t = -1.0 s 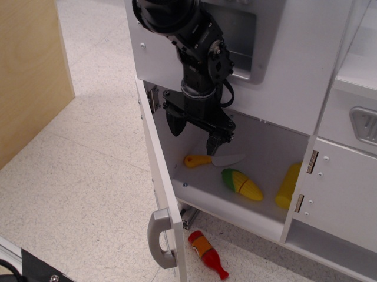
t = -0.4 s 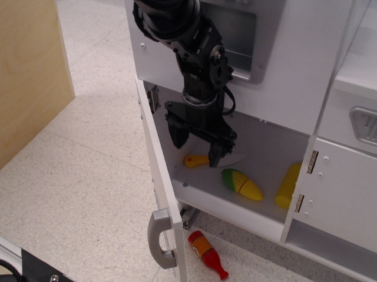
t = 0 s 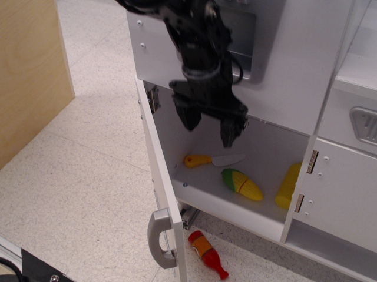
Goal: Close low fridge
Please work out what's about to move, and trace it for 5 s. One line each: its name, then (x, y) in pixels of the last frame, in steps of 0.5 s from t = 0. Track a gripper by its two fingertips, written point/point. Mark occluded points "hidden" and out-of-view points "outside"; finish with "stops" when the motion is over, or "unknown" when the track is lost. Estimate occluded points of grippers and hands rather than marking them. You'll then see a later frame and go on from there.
white fridge door with gray handle: (164, 201) (164, 201) (164, 201) (176, 199) (188, 196) (205, 182) (221, 168) stops
black robot gripper: (191, 130)/(227, 146) (133, 123)/(169, 139) (82, 145)/(112, 166) (109, 163)/(140, 182) (137, 181)/(167, 197) (157, 173)/(189, 186) (178, 164)/(211, 175) (179, 170)/(213, 181) (186, 164)/(220, 173) (185, 167)/(219, 177) (172, 172)/(207, 183)

